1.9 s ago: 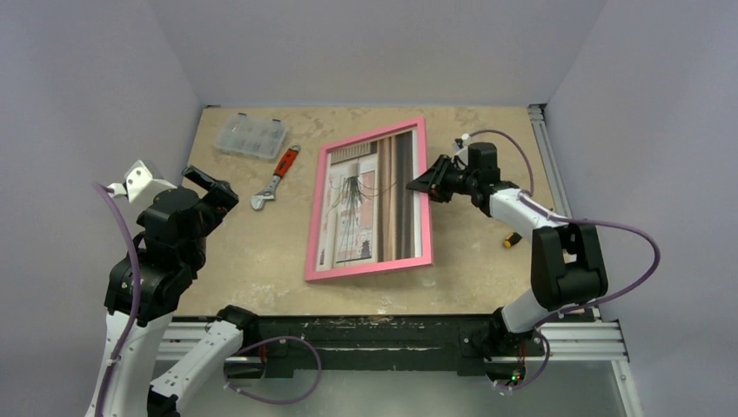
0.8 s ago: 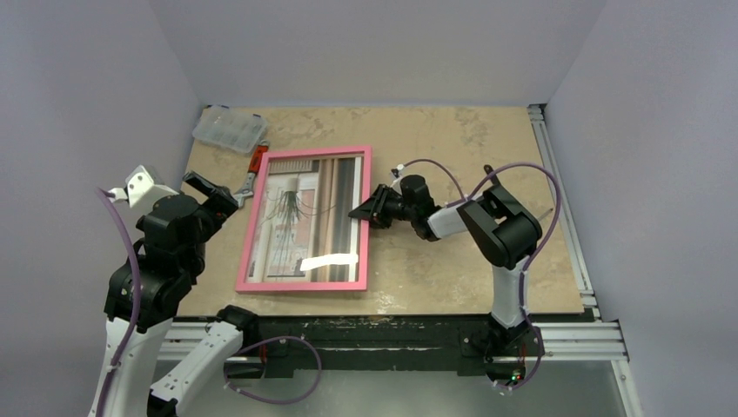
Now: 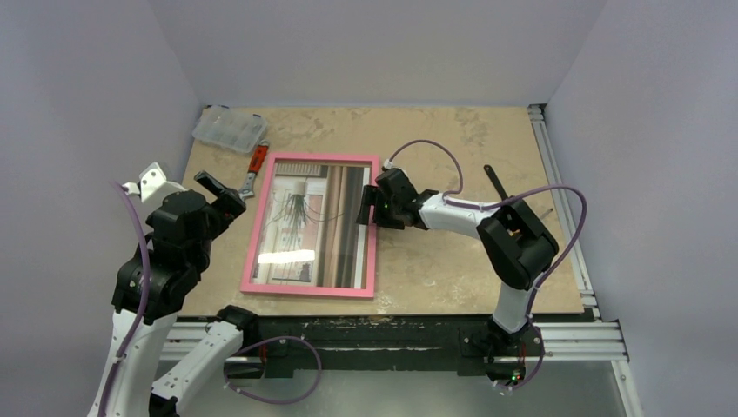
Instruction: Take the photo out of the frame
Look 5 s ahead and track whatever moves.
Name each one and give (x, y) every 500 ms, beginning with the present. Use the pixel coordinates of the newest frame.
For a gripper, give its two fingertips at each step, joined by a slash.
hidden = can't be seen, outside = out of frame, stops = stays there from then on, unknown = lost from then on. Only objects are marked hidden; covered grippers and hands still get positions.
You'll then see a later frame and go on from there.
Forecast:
pink picture frame: (316, 225) (316, 225) (315, 224) (338, 217) (397, 219) (429, 222) (438, 223) (438, 223) (440, 220) (443, 217) (445, 214)
robot's left gripper: (205, 215)/(234, 191) (210, 215)/(239, 192) (211, 216)/(240, 193) (212, 216)/(240, 193) (220, 214)/(248, 192) (229, 215)/(259, 196) (234, 213)/(264, 196) (237, 213)/(268, 197) (247, 211)/(278, 196) (295, 226)/(323, 220) (301, 230)/(325, 220)
robot's right gripper: (358, 222)/(380, 225) (368, 235)/(378, 234) (369, 231)/(374, 231) (397, 214)/(401, 215) (459, 219)/(464, 218) (488, 224)/(492, 223) (499, 227)/(503, 226) (491, 231)/(495, 230) (500, 226)/(504, 226) (494, 223)/(514, 223) (418, 214)/(439, 217)

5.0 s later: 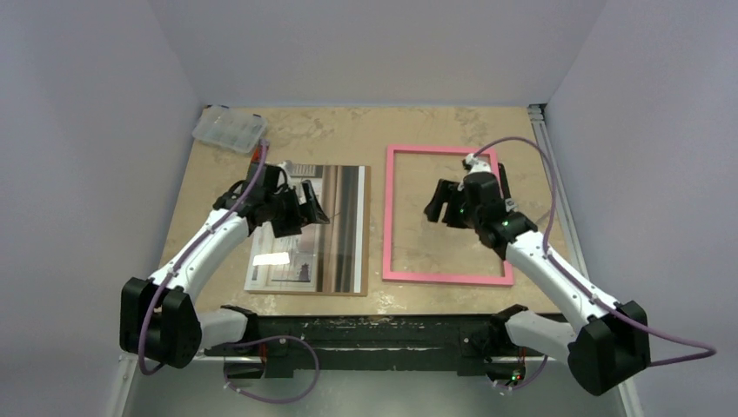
robot's left gripper: (303, 231)/(327, 221) (257, 233)/(279, 214) (246, 242)/(267, 219) (247, 250)/(269, 228) (250, 250)/(270, 228) (251, 245)/(270, 225) (254, 236)/(268, 221) (261, 229)/(266, 223) (266, 228)/(266, 228) stops
robot's right gripper: (425, 210)/(446, 214) (329, 257)/(346, 254) (339, 263)/(356, 257) (340, 264)/(357, 257) (339, 264)/(355, 257) (336, 264)/(352, 257) (334, 264)/(349, 257) (332, 263)/(348, 257) (335, 266)/(352, 257) (317, 292)/(333, 271) (308, 308)/(313, 298)

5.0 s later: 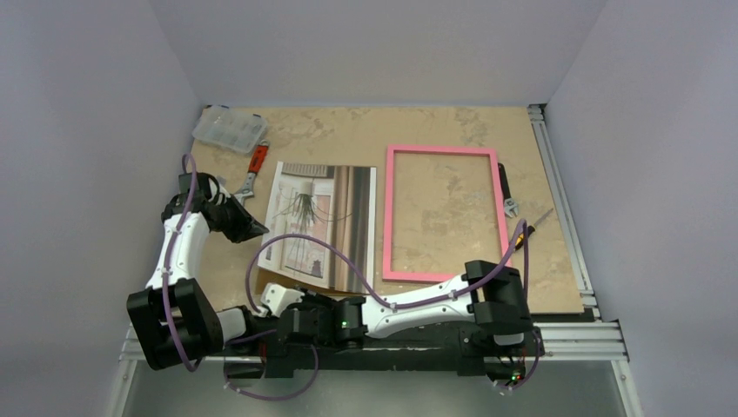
robot's right gripper: (308, 309)/(313, 298) (311, 300)/(315, 294) (313, 298)/(316, 293) (314, 294)/(316, 289) (316, 289)/(319, 285) (316, 289)/(319, 284) (316, 291)/(320, 285) (314, 294)/(318, 286) (313, 291)/(318, 284) (315, 285)/(318, 280) (314, 278)/(316, 276)

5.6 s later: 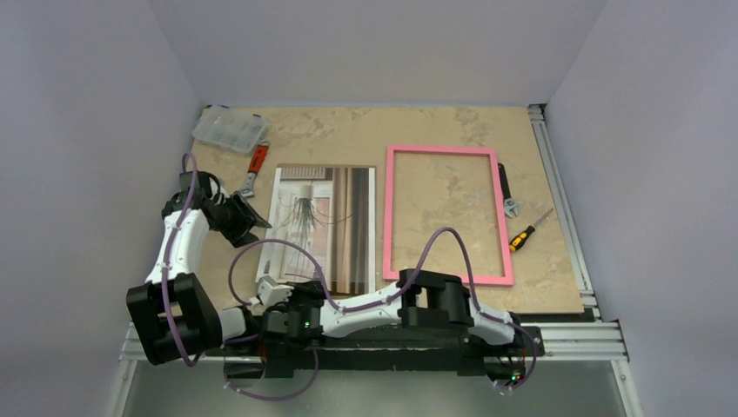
photo of a hanging plant: (321, 230) (319, 243) (316, 261) (316, 256) (315, 250) (309, 258) (312, 265) (347, 233) (352, 172) (323, 175) (315, 226)
robot's left gripper: (259, 237)/(269, 227) (250, 239)/(266, 223) (243, 226)/(262, 212) (236, 217)/(256, 203) (230, 204)/(250, 190) (222, 192)/(244, 178) (205, 177)/(228, 161) (195, 172)/(218, 156) (209, 182)/(230, 166) (199, 186)/(221, 169) (200, 186)/(222, 170)
robot's right gripper: (316, 278)/(316, 278) (316, 298)/(316, 298) (311, 312)/(311, 312) (312, 302)/(312, 302) (311, 278)/(311, 278) (300, 282)/(300, 282) (306, 258)/(306, 258) (348, 174)/(348, 174) (340, 107)/(340, 107) (292, 217)/(292, 217) (304, 277)/(304, 277)

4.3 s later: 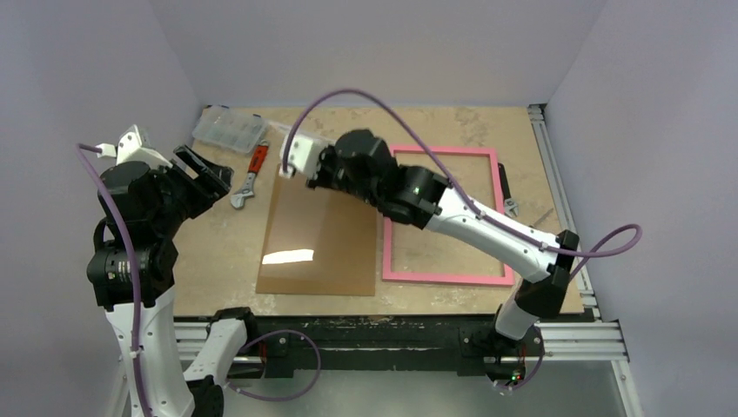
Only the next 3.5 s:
photo of a hanging plant: (326, 155) (318, 214) (312, 225) stops
robot's left gripper: (206, 184)/(228, 168) (198, 186)/(220, 170) (204, 187)/(225, 172) (210, 188)/(231, 173) (240, 184)/(261, 173) (265, 193)/(286, 189) (257, 194)/(279, 197) unknown
robot's right gripper: (314, 158)/(314, 158) (302, 277)/(302, 277) (303, 275)/(303, 275) (307, 287)/(307, 287) (306, 295)/(315, 265) (391, 230)/(425, 216) (459, 207)/(496, 206) unknown

